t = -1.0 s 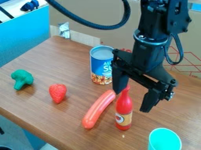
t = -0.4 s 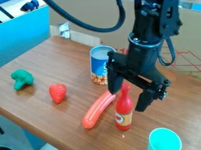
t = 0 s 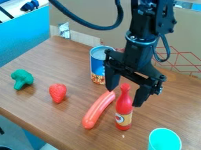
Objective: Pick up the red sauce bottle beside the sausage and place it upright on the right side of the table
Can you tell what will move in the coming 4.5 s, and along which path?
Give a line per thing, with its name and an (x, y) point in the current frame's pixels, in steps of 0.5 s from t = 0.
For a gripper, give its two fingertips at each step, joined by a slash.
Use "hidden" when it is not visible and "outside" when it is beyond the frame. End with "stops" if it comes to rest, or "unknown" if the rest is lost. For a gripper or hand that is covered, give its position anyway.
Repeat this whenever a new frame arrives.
red sauce bottle: (124, 111) (124, 111) (123, 110) (139, 101) (168, 83) (168, 87) (171, 86) (165, 88) stops
black robot gripper: (110, 90)/(136, 106) (114, 97)/(138, 111) (115, 99)/(129, 106) (132, 88)/(145, 95) (162, 70)/(174, 75) (164, 74)/(175, 79) (167, 74)/(178, 80) (160, 76)/(173, 81) (155, 76)/(177, 85) (155, 64)/(181, 72)

